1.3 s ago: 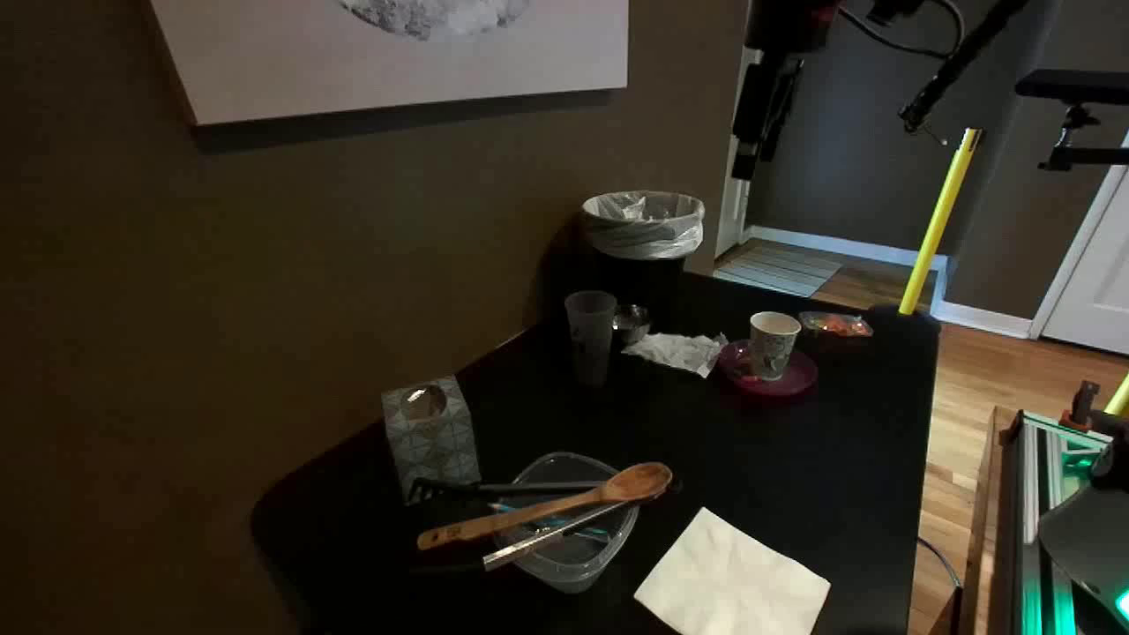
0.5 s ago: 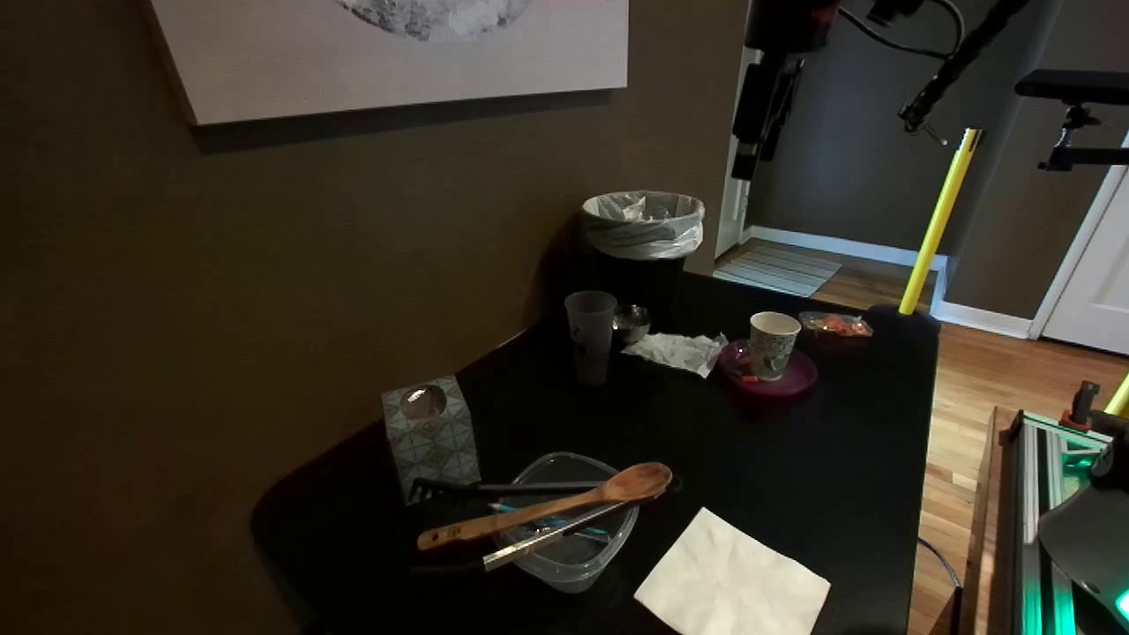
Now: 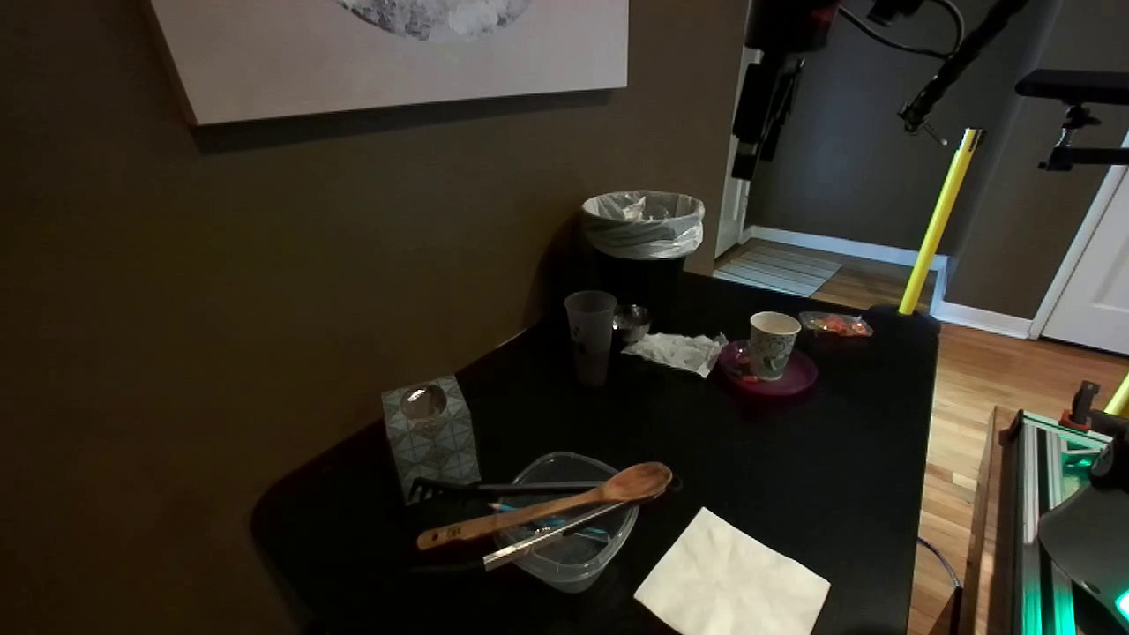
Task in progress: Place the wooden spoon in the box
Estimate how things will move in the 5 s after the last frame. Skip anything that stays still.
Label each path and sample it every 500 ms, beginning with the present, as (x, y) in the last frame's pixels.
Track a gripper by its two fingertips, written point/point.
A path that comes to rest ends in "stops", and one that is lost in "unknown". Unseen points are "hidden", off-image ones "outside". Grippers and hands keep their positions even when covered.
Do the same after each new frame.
gripper: (762, 160)/(743, 179) (759, 162)/(741, 181) (673, 206)/(637, 235) (550, 241)/(489, 264) (562, 269)/(504, 305) (567, 350)/(519, 400) (569, 369)/(531, 424) (581, 434)/(550, 490) (570, 441)/(540, 497) (530, 480)/(517, 510) (525, 505)/(523, 509)

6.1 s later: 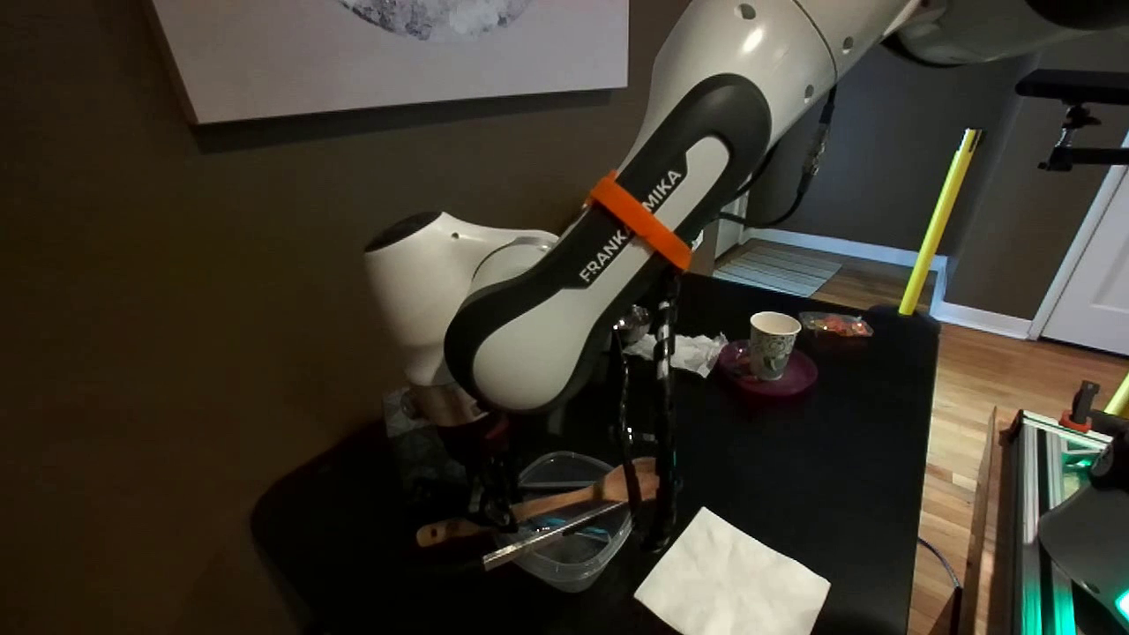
wooden spoon: (545, 503) (547, 506) (532, 459) (516, 408) (497, 368) (485, 322) (470, 310) (456, 304) (450, 294) (446, 300) (442, 309)
gripper: (515, 504)/(510, 524) (512, 504)/(508, 519) (498, 475)/(494, 489) (471, 391)/(468, 405) (463, 376)/(460, 390) (452, 330)/(455, 343) (456, 312)/(464, 323) (448, 313)/(458, 322) (438, 309)/(450, 315) (420, 314)/(434, 318) (434, 324)/(447, 326)

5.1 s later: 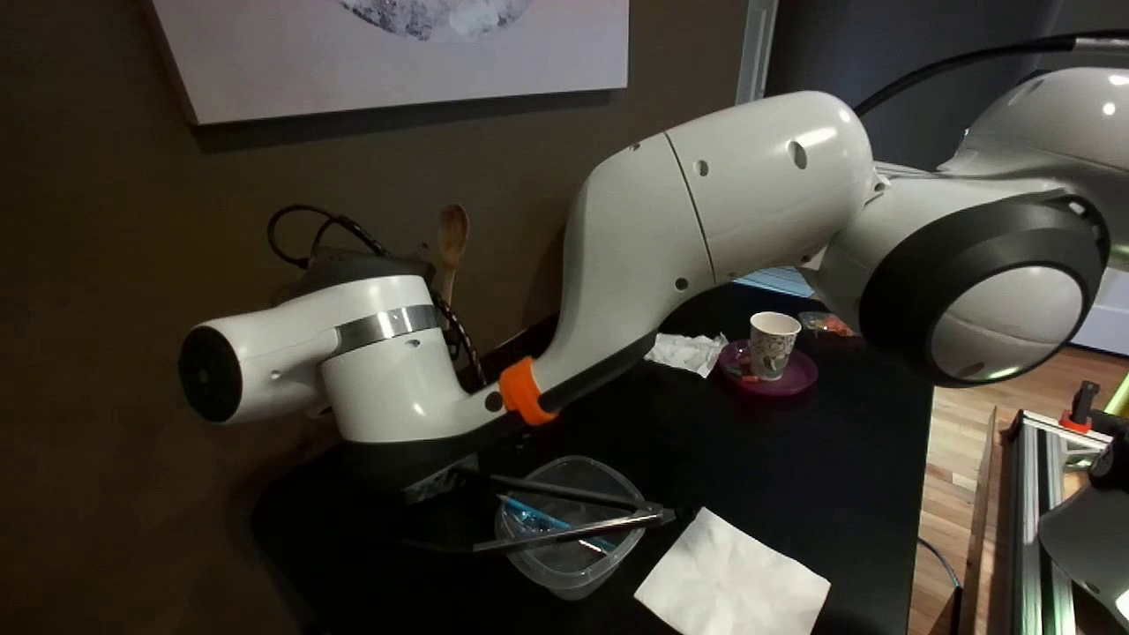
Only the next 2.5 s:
wooden spoon: (441, 310) hidden hidden (448, 374) stops
gripper: (435, 329)/(448, 331) (447, 374)/(459, 376) (439, 364)/(478, 374) (392, 294)/(444, 317) (308, 244)/(364, 279) unknown

